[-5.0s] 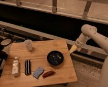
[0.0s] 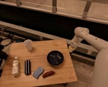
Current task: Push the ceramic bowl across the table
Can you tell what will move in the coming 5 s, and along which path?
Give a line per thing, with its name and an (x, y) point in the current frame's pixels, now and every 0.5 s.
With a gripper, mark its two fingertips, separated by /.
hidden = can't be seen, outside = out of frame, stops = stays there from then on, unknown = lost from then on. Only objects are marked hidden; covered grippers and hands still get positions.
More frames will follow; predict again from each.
black ceramic bowl: (55, 59) (55, 59) (55, 59) (55, 59) (55, 59) (55, 59) (53, 59) (51, 59) (48, 60) (45, 60) (42, 60)
robot's right gripper: (69, 52)/(70, 52) (66, 55)/(67, 54) (66, 55)/(67, 54) (64, 55)/(65, 55) (66, 57)/(67, 57) (64, 58)/(65, 57) (63, 58)/(64, 58) (60, 59)/(62, 58) (57, 59)/(58, 58) (54, 59)/(55, 58) (51, 59)/(52, 58)

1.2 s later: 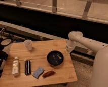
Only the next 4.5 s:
black ceramic bowl: (55, 59) (55, 59) (55, 59) (54, 59) (52, 59) (50, 59) (47, 60) (43, 60) (39, 61) (36, 61)
blue sponge: (38, 73) (38, 73) (38, 73) (38, 73) (38, 73) (38, 73) (38, 73) (38, 73) (38, 74) (38, 75)
robot's right gripper: (65, 56)/(66, 55) (66, 56)/(67, 56) (67, 57)/(68, 57) (63, 58)/(64, 57) (62, 58)/(63, 58) (60, 59)/(61, 58) (57, 59)/(58, 58) (53, 59)/(54, 58) (49, 60)/(50, 59) (46, 61)/(47, 60)

